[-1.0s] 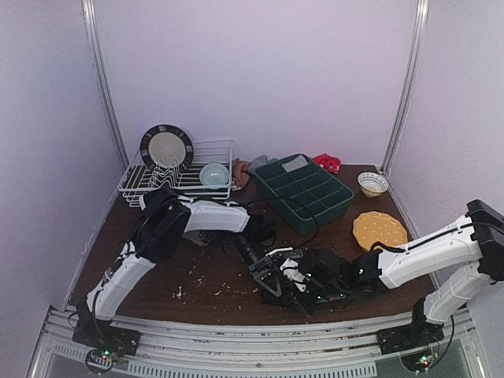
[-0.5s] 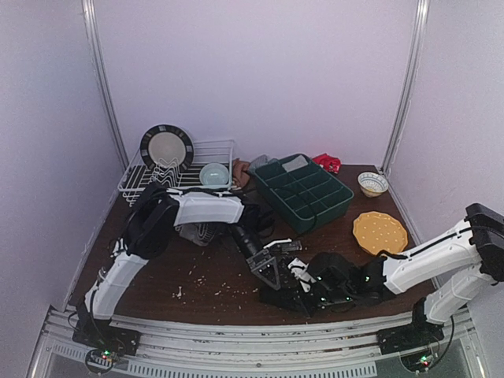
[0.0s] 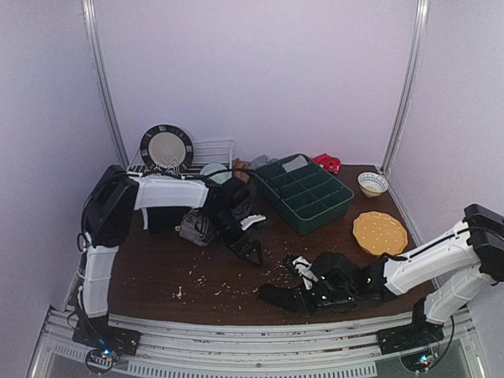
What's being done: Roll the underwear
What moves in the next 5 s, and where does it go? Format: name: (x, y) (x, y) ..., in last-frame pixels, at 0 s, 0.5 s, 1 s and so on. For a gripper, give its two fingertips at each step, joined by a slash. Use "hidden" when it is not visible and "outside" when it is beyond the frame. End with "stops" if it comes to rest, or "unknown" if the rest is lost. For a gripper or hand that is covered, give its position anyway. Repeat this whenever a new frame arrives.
black rolled underwear: (281, 297) (279, 293) (279, 292) (279, 291) (279, 290) (273, 280) (261, 271) (236, 257) (224, 251) (229, 237) (272, 215)
green divided organizer tray: (303, 193) (303, 193) (303, 193) (303, 193) (303, 193) (303, 193) (303, 193) (303, 193) (301, 198) (288, 221) (285, 237)
light grey rolled underwear: (295, 164) (295, 164) (295, 164) (295, 164) (295, 164) (295, 164) (295, 164) (295, 164) (288, 169) (257, 197) (249, 213)
navy striped underwear: (227, 219) (227, 219) (227, 219) (227, 219) (227, 219) (227, 219) (227, 219) (227, 219) (224, 225) (211, 254) (208, 268)
left gripper: (261, 264)/(268, 223) (242, 274)/(254, 253) (255, 291)/(259, 274) (276, 295)/(273, 279) (280, 290)/(277, 279) (273, 280)/(271, 271) (262, 269)/(262, 261) (240, 253)/(240, 246) (228, 248)/(229, 240) (232, 235)/(233, 227) (276, 211)/(278, 204)
right gripper: (309, 316)/(287, 259) (290, 304)/(287, 284) (287, 300)/(287, 289) (286, 300)/(286, 289) (283, 299)/(283, 288) (288, 294)/(288, 287) (313, 259)/(311, 252) (330, 221)/(326, 215) (324, 219)/(321, 212) (333, 234)/(334, 227) (338, 248)/(338, 239)

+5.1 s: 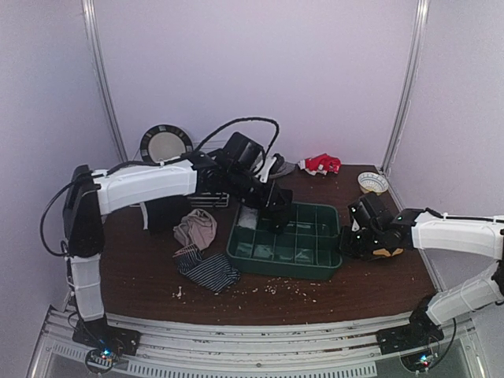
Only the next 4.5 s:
black rolled underwear: (280, 211) (268, 209) (267, 214) (266, 219) stops
left gripper: (283, 207)/(287, 200) (269, 204)/(273, 198) (266, 214)/(271, 210) (264, 221)/(270, 219) (262, 218)/(275, 216) (262, 215)/(279, 214) (228, 209)/(238, 198) (147, 209)/(148, 186) (145, 219)/(146, 201) (143, 230)/(144, 216)
right gripper: (339, 250)/(339, 241) (339, 250)/(339, 241) (339, 251)/(339, 242) (339, 252)/(339, 244) (339, 253)/(339, 245) (338, 247)/(339, 241) (355, 230)/(355, 219) (388, 216)/(391, 194) (381, 220)/(383, 202) (373, 224)/(376, 210)

